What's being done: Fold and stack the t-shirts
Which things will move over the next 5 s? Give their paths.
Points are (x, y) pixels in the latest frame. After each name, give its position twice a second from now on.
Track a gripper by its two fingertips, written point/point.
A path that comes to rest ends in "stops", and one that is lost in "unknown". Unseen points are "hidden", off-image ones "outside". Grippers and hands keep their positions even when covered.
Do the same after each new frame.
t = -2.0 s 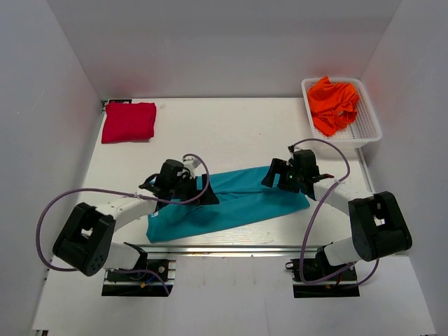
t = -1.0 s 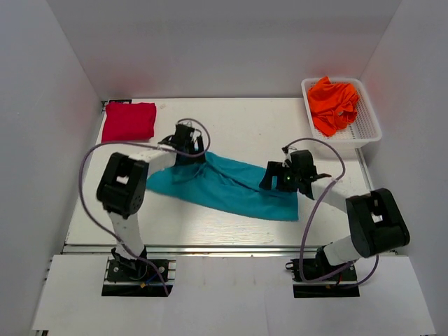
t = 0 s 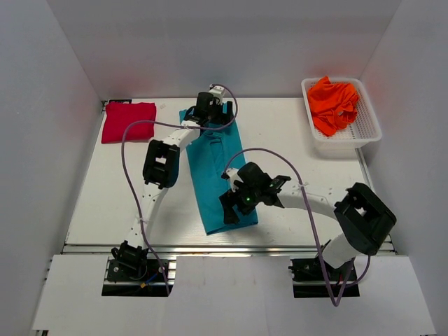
teal t-shirt: (218, 167) (218, 167) (218, 167) (218, 167) (218, 167) (217, 163) (216, 155) (214, 146) (214, 143) stops
robot's left gripper: (216, 114)/(233, 118) (208, 78)/(228, 83) (191, 180)/(209, 182) (190, 231)/(207, 230) (203, 233)/(213, 233) (206, 233)/(206, 233) (212, 209)/(212, 209) (200, 165)/(200, 165) (191, 147)/(191, 147) (192, 142)/(192, 142) (177, 139)/(196, 136)
robot's right gripper: (224, 222)/(237, 210) (222, 193)/(238, 185) (244, 202)/(262, 197) (243, 218)/(259, 213) (249, 223)/(259, 221) (255, 223)/(255, 223) (251, 203)/(251, 203) (243, 155)/(243, 155) (239, 135)/(239, 135) (237, 131)/(237, 131) (227, 129)/(244, 127)

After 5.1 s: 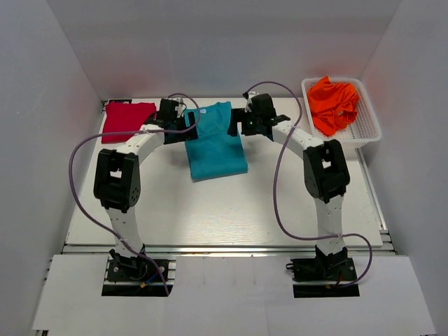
teal t-shirt: (213, 141) (213, 141) (212, 141) (212, 141) (214, 149) (218, 162) (221, 172) (219, 172) (215, 169) (213, 165) (213, 165)
robot's left gripper: (178, 141)/(197, 138) (184, 174)/(203, 171) (190, 177)/(199, 176) (196, 176)/(196, 176) (197, 181)/(197, 181) (200, 185)/(200, 185) (196, 178)/(196, 178) (189, 171)/(189, 171) (185, 159)/(185, 159) (175, 145)/(192, 137) (190, 137)/(205, 132)
robot's right gripper: (228, 132)/(245, 130) (238, 161)/(255, 160) (241, 169)/(251, 169) (242, 169)/(242, 169) (245, 176)/(245, 176) (256, 171)/(256, 171) (250, 149)/(250, 149) (241, 142)/(241, 142) (237, 137)/(237, 137) (228, 136)/(243, 137) (224, 141)/(237, 140)

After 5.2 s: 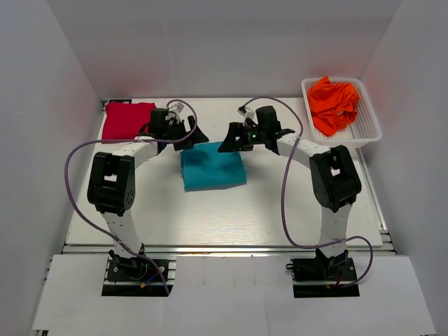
teal t-shirt: (213, 165) (213, 165) (213, 165) (213, 166) (212, 167) (212, 167) (212, 167) (208, 159) (177, 131) (157, 115) (143, 110)
robot's left gripper: (193, 145)/(207, 140) (189, 154)/(203, 148) (184, 130)/(200, 128) (195, 181)/(209, 179) (190, 168)/(205, 167) (173, 169)/(192, 165) (184, 169)/(193, 167) (188, 159)/(188, 159) (167, 117)/(167, 117) (146, 99)/(146, 99) (130, 93)/(130, 93)
robot's right gripper: (219, 150)/(230, 149) (224, 158)/(236, 160) (226, 142)/(238, 141) (218, 145)/(229, 146) (218, 138)/(229, 137) (239, 147)/(254, 143) (246, 151)/(262, 148) (254, 154)/(272, 152) (259, 155)/(279, 153) stops

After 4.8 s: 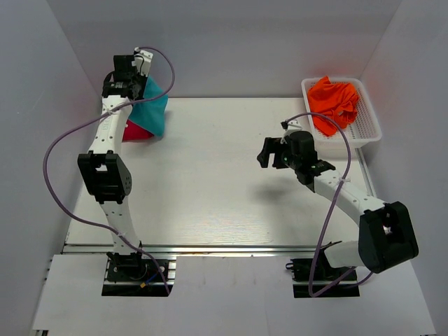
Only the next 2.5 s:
teal t-shirt: (147, 107) (137, 113) (131, 118) (129, 122) stops
robot's left gripper: (136, 92)/(136, 92) (120, 98)/(120, 98) (106, 111)/(109, 111) (98, 111)/(118, 108) (129, 99)/(149, 96) (178, 166)/(198, 169)
robot's right gripper: (258, 157)/(277, 156) (255, 154)/(274, 153) (253, 152)/(272, 151) (249, 152)/(267, 151) (255, 157)/(273, 156) (257, 175)/(275, 173)

